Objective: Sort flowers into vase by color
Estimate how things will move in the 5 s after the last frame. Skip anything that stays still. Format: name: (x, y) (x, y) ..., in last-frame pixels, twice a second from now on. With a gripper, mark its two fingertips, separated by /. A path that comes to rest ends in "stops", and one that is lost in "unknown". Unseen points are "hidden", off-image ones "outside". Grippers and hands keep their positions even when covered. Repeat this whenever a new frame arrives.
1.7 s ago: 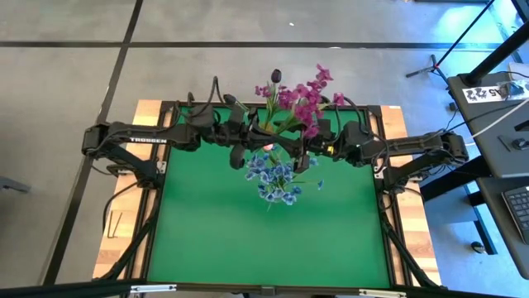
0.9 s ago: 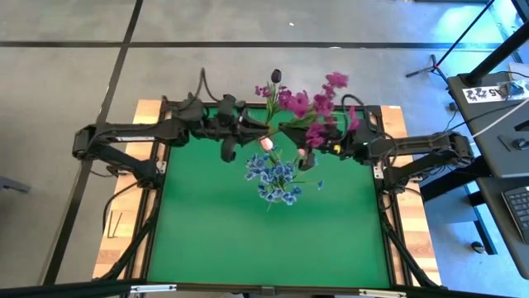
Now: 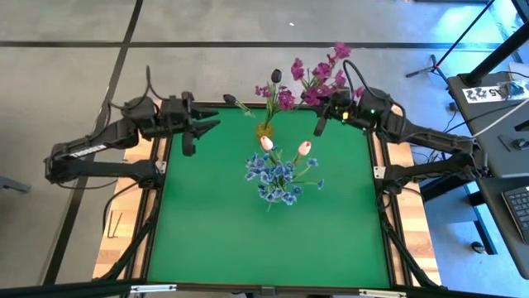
purple flower stem: (323, 79) (327, 80) (337, 90) (336, 98) (313, 99) (293, 101) (288, 102) (286, 103) (285, 104) (285, 107) (283, 109)
robot's left gripper: (218, 113)/(219, 121) (218, 113)/(220, 120) (219, 117)/(221, 124) (225, 113)/(227, 120) (233, 111)/(236, 118) (233, 112)/(236, 118) stops
robot's right gripper: (301, 96)/(301, 95) (303, 98)/(304, 98) (313, 106)/(313, 105) (309, 105)/(310, 104) (290, 109)/(291, 107) (275, 110)/(275, 109) (271, 111)/(271, 109) (270, 111)/(271, 110) (270, 116)/(271, 115) (270, 121)/(270, 118) (267, 125)/(269, 114)

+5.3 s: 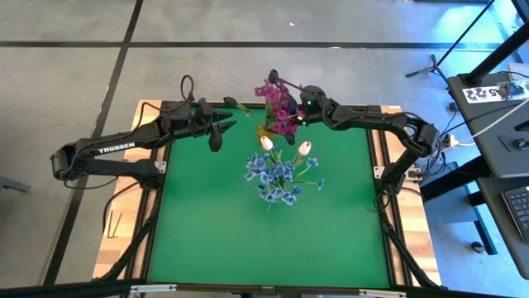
purple flower stem: (279, 111) (279, 114) (284, 118) (283, 124) (286, 132) stops
robot's left gripper: (233, 116)/(235, 122) (233, 116)/(236, 123) (233, 119)/(236, 125) (233, 118)/(236, 125) (223, 114)/(225, 121) (206, 111)/(208, 117) (210, 123)/(210, 123) (211, 134)/(211, 134) (195, 132)/(195, 132) (203, 138)/(203, 138) (205, 149)/(205, 149)
robot's right gripper: (267, 129)/(267, 117) (266, 133)/(267, 120) (279, 132)/(280, 118) (291, 135)/(293, 122) (310, 138)/(313, 125) (322, 135)/(325, 124) (334, 142)/(335, 135) (347, 141)/(347, 140) (348, 136)/(348, 136) (341, 139)/(341, 138) (339, 143)/(340, 143)

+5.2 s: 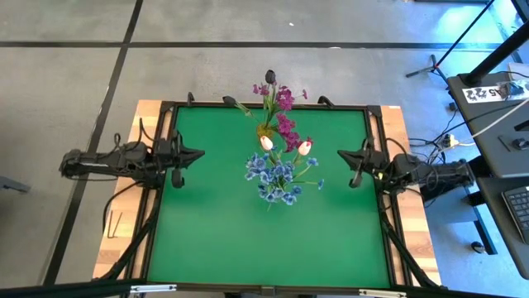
robot's left gripper: (205, 153)/(205, 153) (209, 161)/(209, 161) (211, 164)/(211, 164) (211, 164)/(211, 164) (211, 164)/(211, 164) (211, 159)/(211, 159) stops
robot's right gripper: (338, 151)/(338, 151) (333, 162)/(333, 162) (332, 168)/(332, 168) stops

